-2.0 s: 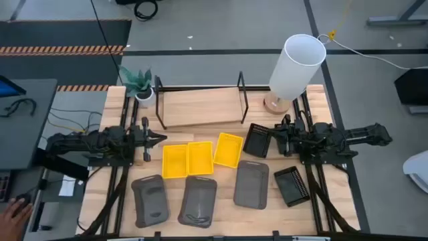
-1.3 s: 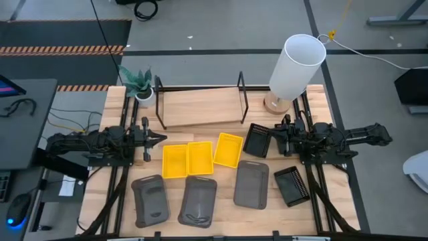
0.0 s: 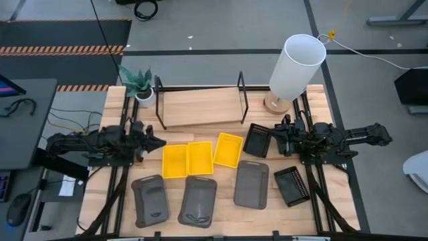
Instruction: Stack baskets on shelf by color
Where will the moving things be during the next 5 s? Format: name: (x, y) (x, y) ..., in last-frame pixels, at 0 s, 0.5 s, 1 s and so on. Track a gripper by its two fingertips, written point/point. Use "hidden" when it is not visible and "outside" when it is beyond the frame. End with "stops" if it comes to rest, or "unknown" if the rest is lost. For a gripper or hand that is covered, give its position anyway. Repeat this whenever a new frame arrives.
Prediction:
robot's left gripper: (166, 143)/(166, 144) (161, 140)/(161, 140) (173, 157)/(173, 157) (172, 170)/(172, 170) (160, 207)/(160, 208) (160, 222)/(161, 223) (154, 228)/(154, 228) (152, 192)/(153, 193) (147, 175)/(152, 182) (147, 176)/(151, 182) (143, 169)/(145, 172)

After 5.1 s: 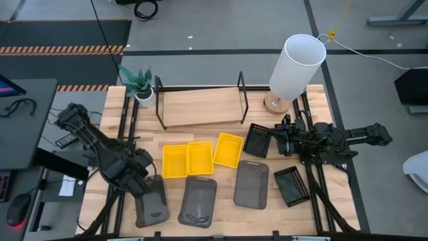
translucent gray tray: (150, 201) (150, 201) (150, 201) (150, 201) (152, 200) (154, 202) (153, 208) (162, 206) (174, 202) (187, 199) (188, 201)
robot's left gripper: (142, 169)/(145, 172) (141, 175)/(144, 179) (145, 176)/(148, 181) (146, 176)/(149, 182) (146, 183)/(147, 183) (143, 190)/(143, 191) (140, 193)/(140, 193) (159, 177)/(159, 177) (176, 175)/(176, 175) (189, 175)/(189, 175) (193, 177)/(193, 177)

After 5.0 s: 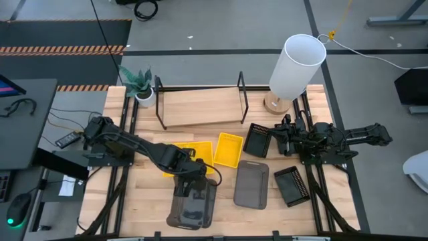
robot's left gripper: (193, 177)/(193, 177) (196, 177)/(196, 177) (196, 177)/(196, 177) (196, 179)/(196, 181) (200, 175)/(199, 182) (231, 184)/(231, 190) (233, 186)/(232, 191) (238, 187)/(237, 190) (238, 201)/(238, 205) (244, 198)/(242, 208) (239, 199)/(237, 207)

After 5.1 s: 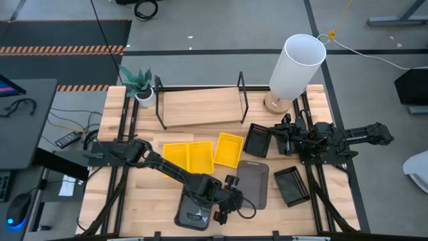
translucent gray tray: (251, 185) (241, 182) (234, 181) (234, 181) (234, 181) (235, 180) (239, 179) (242, 178) (227, 179) (214, 188) (205, 187)
yellow basket: (228, 150) (227, 145) (226, 143) (226, 143) (226, 143) (227, 141) (228, 139) stops
robot's left gripper: (238, 199)/(236, 206) (234, 202)/(233, 204) (232, 206)/(231, 208) (242, 197)/(243, 204) (245, 197)/(246, 208) (241, 195)/(241, 203) (238, 200)/(238, 201) (239, 202)/(239, 202) (219, 203)/(219, 204) (206, 213)/(206, 214) (198, 215)/(198, 215)

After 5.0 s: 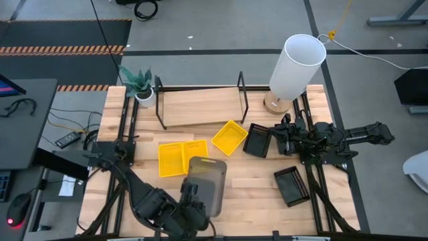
translucent gray tray: (205, 187) (191, 203) (189, 201) (192, 203) (194, 205) stops
robot's left gripper: (198, 215)/(198, 215) (183, 235)/(183, 235) (184, 231)/(184, 231) (185, 230)/(185, 230) (187, 234)/(187, 234) (187, 232)/(187, 233) (188, 232)/(188, 232) (189, 231)/(188, 237) (191, 233)/outside (192, 230)/(192, 240) (190, 227)/(190, 233)

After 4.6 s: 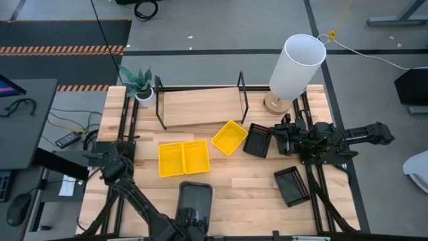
translucent gray tray: (194, 208) (192, 206) (193, 203) (199, 187) (205, 172) (214, 146) (221, 119) (222, 98) (223, 92) (225, 94) (226, 96)
translucent gray tray: (194, 208) (192, 206) (193, 203) (199, 187) (205, 172) (214, 146) (221, 119) (222, 98) (223, 92) (225, 94) (226, 96)
translucent gray tray: (194, 208) (192, 207) (193, 203) (199, 188) (205, 172) (214, 146) (221, 119) (222, 98) (223, 91) (225, 93) (226, 96)
robot's left gripper: (192, 230)/(191, 240) (190, 228)/(190, 232) (191, 231)/(191, 231) (195, 223)/(195, 224) (201, 197)/(201, 198) (212, 165)/(212, 166) (222, 138)/(222, 139) (224, 115)/(224, 116) (225, 109)/(225, 110) (227, 112)/(227, 113) (226, 114)/(226, 115)

